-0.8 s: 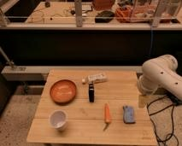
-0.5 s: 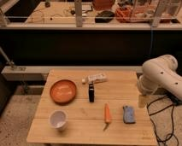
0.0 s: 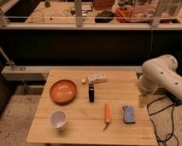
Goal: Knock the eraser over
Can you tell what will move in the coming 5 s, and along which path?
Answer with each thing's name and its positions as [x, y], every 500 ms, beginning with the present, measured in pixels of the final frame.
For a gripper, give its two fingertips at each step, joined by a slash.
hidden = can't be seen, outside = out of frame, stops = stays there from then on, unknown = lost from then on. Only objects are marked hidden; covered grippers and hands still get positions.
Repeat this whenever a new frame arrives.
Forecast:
robot's right gripper: [141, 105]/[136, 85] [141, 105]/[136, 85] [139, 105]/[133, 84] [136, 104]/[129, 83] [132, 103]/[124, 83] [128, 103]/[120, 83] [124, 103]/[116, 83] [121, 103]/[112, 84] [119, 103]/[110, 84] [117, 103]/[107, 85] [115, 104]/[105, 86]

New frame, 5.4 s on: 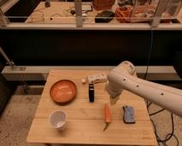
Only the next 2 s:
robot's right gripper: [112, 103]/[104, 88] [108, 99]/[105, 93] [102, 95]/[101, 94] [97, 93]/[97, 92] [95, 93]/[94, 92]

